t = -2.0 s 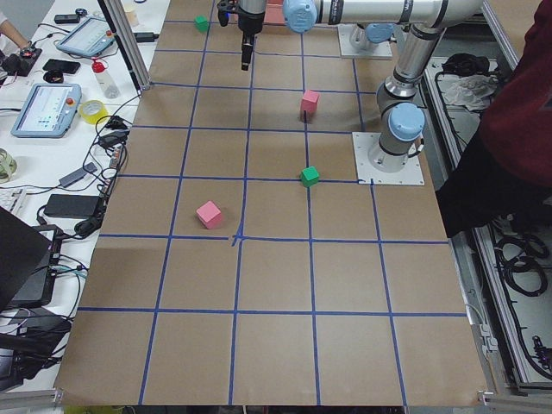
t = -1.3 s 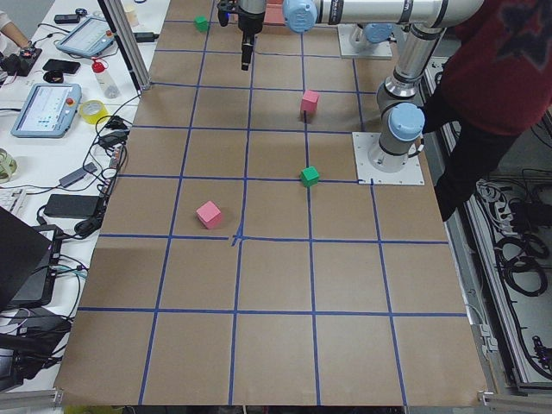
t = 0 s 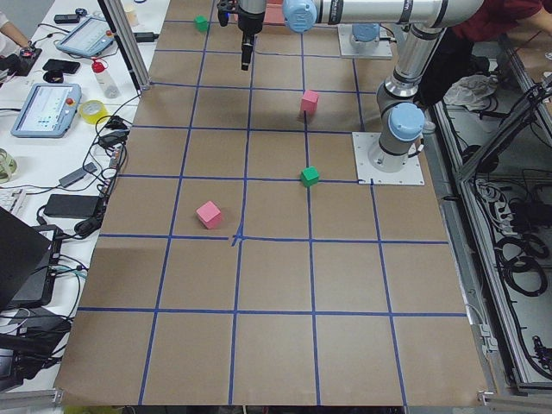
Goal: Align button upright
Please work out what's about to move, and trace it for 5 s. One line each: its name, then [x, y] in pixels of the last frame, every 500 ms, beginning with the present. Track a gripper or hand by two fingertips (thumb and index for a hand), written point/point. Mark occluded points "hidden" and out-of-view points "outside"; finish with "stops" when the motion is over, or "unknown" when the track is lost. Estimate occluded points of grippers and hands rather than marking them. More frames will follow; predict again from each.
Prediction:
robot's right gripper: outside outside outside [275, 10]/[278, 1] [278, 16]/[281, 8] [282, 18]/[283, 14] outside outside [277, 0]/outside [277, 6]/outside [274, 8]/outside

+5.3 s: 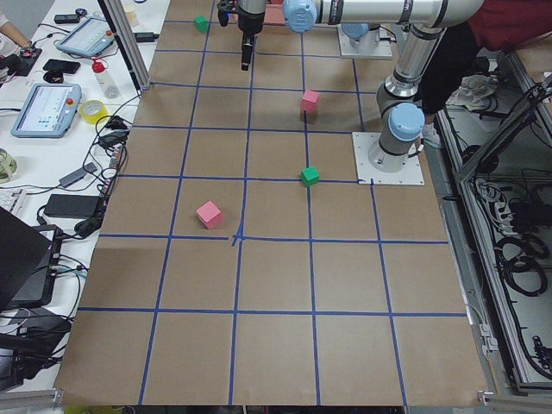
human hand on the right: outside outside [533, 43]/[529, 54] [509, 50]/[505, 59] [484, 57]/[481, 64] [467, 69]/[465, 73] [473, 92]/[473, 98] [488, 105]/[486, 112] [485, 96]/[483, 103] [482, 86]/[479, 94] [480, 78]/[476, 87]
robot's right gripper: [272, 8]/outside [272, 10]/outside [272, 16]/[276, 5] [274, 19]/[277, 12] [276, 12]/[276, 11] outside outside outside [247, 7]/[247, 6] [239, 29]/[239, 28] [236, 55]/[235, 55]

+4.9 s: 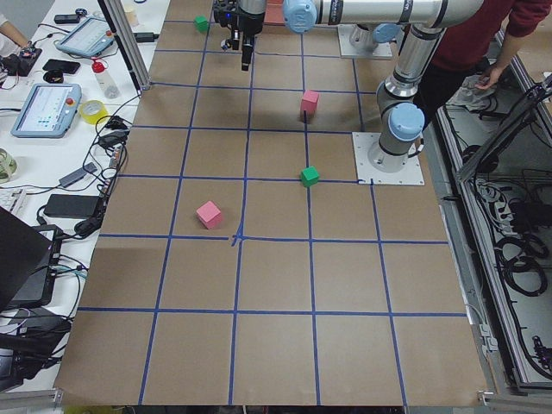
black push button with yellow cap: [229, 44] [230, 60] [230, 75] [231, 85] [232, 87] stops
robot's left gripper: [246, 71]/[247, 54] [246, 71]/[247, 54] [246, 71]/[247, 54] [246, 71]/[247, 54] [246, 71]/[247, 54] [246, 71]/[247, 54] [245, 71]/[246, 54] [244, 72]/[245, 55] [244, 85]/[245, 68] [249, 92]/[250, 76] [250, 99]/[249, 83]
robot's right gripper: [236, 51]/[236, 50] [235, 74]/[235, 73] [235, 88]/[235, 87] [235, 92]/[235, 91] [236, 94]/[235, 93] [239, 97]/[238, 92] [241, 96]/[240, 88] [243, 78]/[241, 66] [252, 32]/[251, 20] [264, 6]/outside outside

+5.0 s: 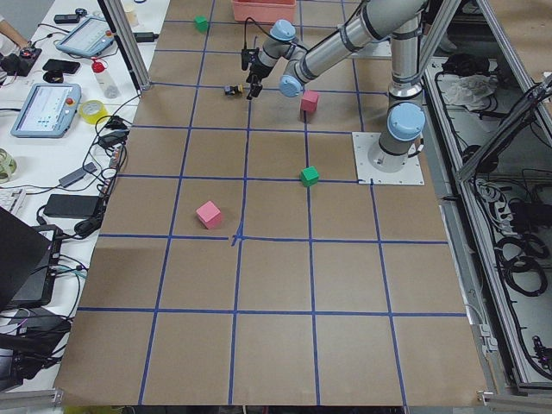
black push button with yellow cap: [234, 90] [233, 89] [233, 89] [231, 88] [229, 88] [228, 87] [228, 87] [228, 87] [227, 86] [224, 84] [222, 82]
robot's left gripper: [249, 99]/[248, 84] [242, 101]/[241, 86] [240, 100]/[239, 85] [240, 95]/[239, 80] [238, 94]/[238, 81] [235, 95]/[237, 82] [237, 95]/[242, 83] [237, 94]/[242, 83] [235, 94]/[237, 88] [233, 92]/[235, 86] [228, 87]/[229, 81]

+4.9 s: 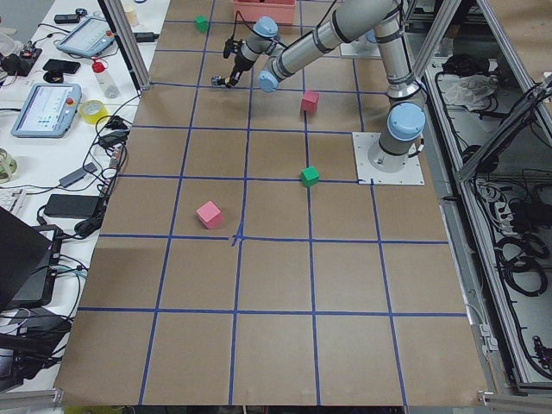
black push button with yellow cap: [221, 82] [224, 82] [228, 83] hidden hidden hidden hidden hidden hidden [249, 82] [249, 82]
robot's left gripper: [228, 87]/[230, 82] [233, 85]/[232, 78] [238, 82]/[234, 74] [238, 77]/[231, 71] [242, 73]/[234, 68] [253, 71]/[245, 68] [254, 71]/[246, 69] [256, 75]/[247, 72] [252, 74]/[234, 65] [241, 68]/[227, 51] [240, 75]/[238, 58]

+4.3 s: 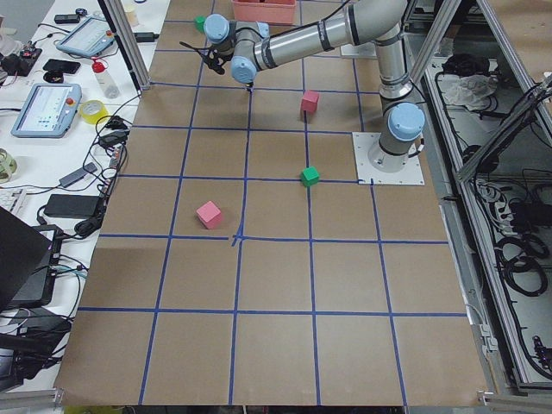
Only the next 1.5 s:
robot's left gripper: [243, 68]/[227, 55] [239, 74]/[234, 56] [247, 73]/[249, 57] [266, 69]/[269, 53]

